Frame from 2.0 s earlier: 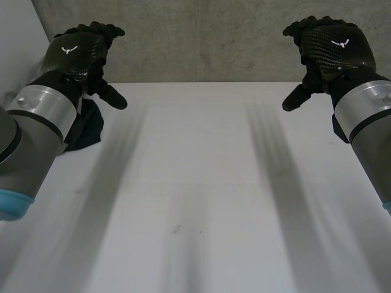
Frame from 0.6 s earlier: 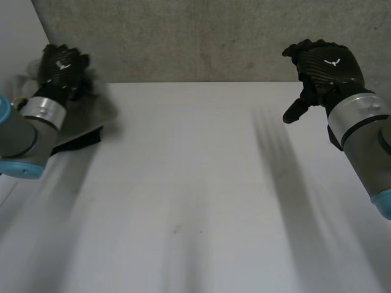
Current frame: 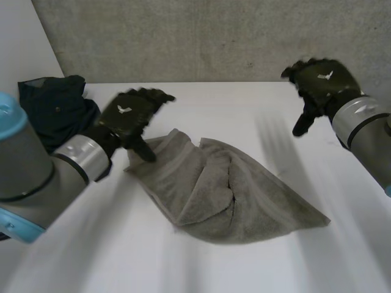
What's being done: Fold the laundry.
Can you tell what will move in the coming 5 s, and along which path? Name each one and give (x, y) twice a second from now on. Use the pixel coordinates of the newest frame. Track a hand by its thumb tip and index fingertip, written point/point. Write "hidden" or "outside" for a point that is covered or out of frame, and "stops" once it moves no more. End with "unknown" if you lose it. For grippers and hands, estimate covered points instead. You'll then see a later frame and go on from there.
gray towel: (218, 189) (218, 189) (218, 189) (217, 187) (221, 189) (189, 61) (197, 149) (200, 184) stops
left robot hand: (152, 159)/(173, 98) (131, 201)/(153, 157) (150, 206)/(169, 171) (158, 189)/(173, 167) (150, 178)/(165, 158) (115, 51)/(124, 30) (141, 159)/(157, 126) (128, 194)/(151, 152) (131, 195)/(152, 157) (149, 188)/(164, 164) (146, 172)/(158, 154)
right robot hand: (296, 134)/(282, 76) (268, 179)/(235, 135) (256, 190)/(222, 148) (254, 197)/(220, 157) (238, 194)/(200, 159) (257, 46)/(246, 24) (272, 165)/(247, 130) (283, 191)/(244, 156) (281, 188)/(235, 161) (281, 190)/(236, 164) (278, 187)/(241, 169)

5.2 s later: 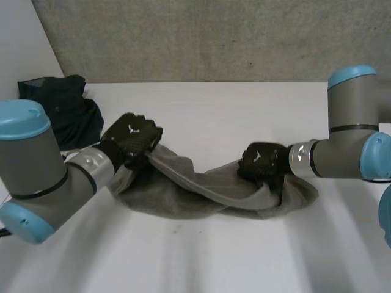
gray towel: (203, 184) (186, 97) (197, 118) (209, 157) (206, 155) (209, 155) (212, 156) (210, 154) (213, 155) (222, 162) (227, 167)
left robot hand: (141, 165)/(154, 147) (104, 67)/(110, 50) (110, 140)/(119, 117) (109, 203)/(119, 172) (93, 199)/(102, 173) (85, 183)/(92, 163) (82, 168)/(89, 151) (78, 173)/(87, 154) (90, 167)/(100, 147) (115, 149)/(125, 127) (133, 149)/(147, 116)
right robot hand: (274, 188)/(242, 175) (298, 80)/(282, 58) (303, 144)/(285, 117) (299, 197)/(280, 169) (300, 194)/(284, 167) (312, 199)/(295, 164) (310, 208)/(299, 172) (321, 197)/(313, 175) (329, 172)/(320, 156) (323, 146)/(315, 129) (324, 156)/(312, 131)

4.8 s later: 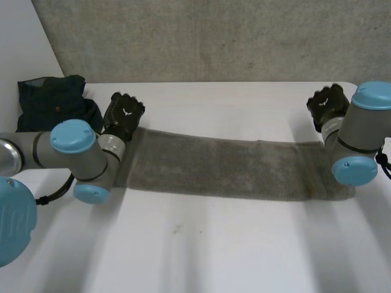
gray towel: (227, 166) (227, 168) (227, 168) (253, 170) (240, 171) (215, 176) (212, 179) (210, 181) stops
left robot hand: (129, 138)/(141, 115) (138, 165)/(156, 116) (140, 177)/(160, 122) (137, 174)/(157, 117) (130, 163)/(145, 104) (139, 163)/(154, 104) (148, 158)/(163, 97) (157, 153)/(172, 91) (185, 191)/(203, 136) (180, 187)/(204, 130) (180, 152)/(214, 83)
right robot hand: (320, 130)/(312, 112) (330, 196)/(314, 160) (338, 195)/(328, 173) (364, 175)/(351, 154) (256, 146)/(229, 113) (238, 184)/(215, 136) (236, 183)/(212, 133) (233, 181)/(210, 129) (243, 192)/(226, 145) (248, 206)/(233, 158) (246, 213)/(238, 161)

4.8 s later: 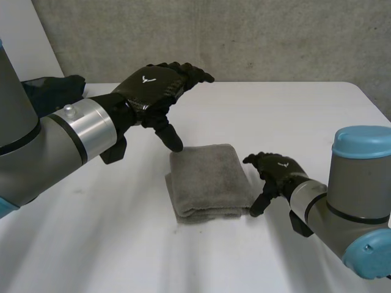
gray towel: (210, 183) (204, 181) (202, 178) (237, 160) (346, 126) (370, 134) stops
dark green shorts: (54, 119) (54, 119) (54, 119) (54, 119) (54, 119) (54, 119) (54, 119) (58, 119) (79, 122) (100, 124) (186, 209)
left robot hand: (179, 150)/(213, 80) (181, 156)/(216, 88) (182, 162)/(218, 96) (181, 163)/(215, 98) (181, 165)/(214, 102) (180, 165)/(213, 101) (152, 140)/(182, 75) (62, 88)/(81, 43) (95, 103)/(109, 70) (127, 117)/(137, 96) (161, 198)/(188, 129)
right robot hand: (253, 214)/(244, 161) (236, 211)/(230, 161) (224, 200)/(221, 157) (257, 157)/(255, 132) (358, 122)/(363, 100) outside outside (288, 139)/(271, 86) (291, 167)/(270, 112) (294, 195)/(270, 139) (298, 181)/(274, 125)

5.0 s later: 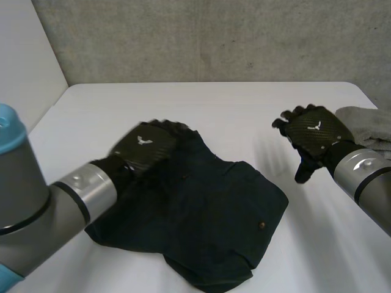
dark green shorts: (186, 209) (186, 209) (184, 207) (188, 208) (174, 221) (194, 37) (199, 134) (197, 165) (197, 165) (199, 184) (200, 201)
left robot hand: (161, 198)/(188, 129) (84, 206)/(100, 154) (87, 186)/(95, 172) (134, 165)/(150, 134) (144, 178)/(163, 143) outside (146, 175)/(157, 150) (125, 211)/(139, 182) (114, 216)/(123, 189) (114, 231)/(128, 204) (114, 246)/(135, 219)
right robot hand: (298, 181)/(274, 125) (289, 206)/(244, 157) (250, 171)/(221, 131) (218, 148)/(185, 107) (198, 156)/(178, 136) outside (267, 161)/(248, 134) (279, 208)/(258, 177) (282, 211)/(264, 178) (289, 230)/(266, 194) (296, 248)/(268, 209)

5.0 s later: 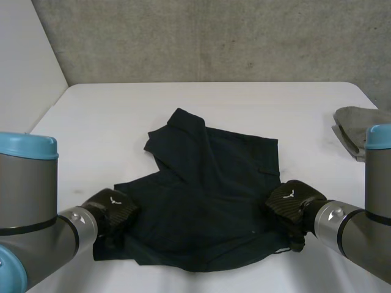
dark green shorts: (200, 201) (202, 194) (208, 131) (212, 77) (206, 159) (205, 206) stops
left robot hand: (114, 246)/(135, 219) (121, 233)/(139, 207) (125, 226)/(141, 201) outside (128, 209)/(142, 182) (123, 239)/(140, 210) (137, 170)/(150, 141) (147, 170)/(156, 144) (161, 172)/(169, 145) (160, 173)/(167, 146) (142, 173)/(151, 146)
right robot hand: (296, 248)/(268, 209) (293, 234)/(268, 200) (291, 226)/(268, 194) outside (285, 191)/(262, 165) (312, 252)/(280, 223) (313, 250)/(283, 219) (311, 251)/(282, 220) (310, 252)/(281, 221) (309, 253)/(279, 223) (307, 254)/(278, 225)

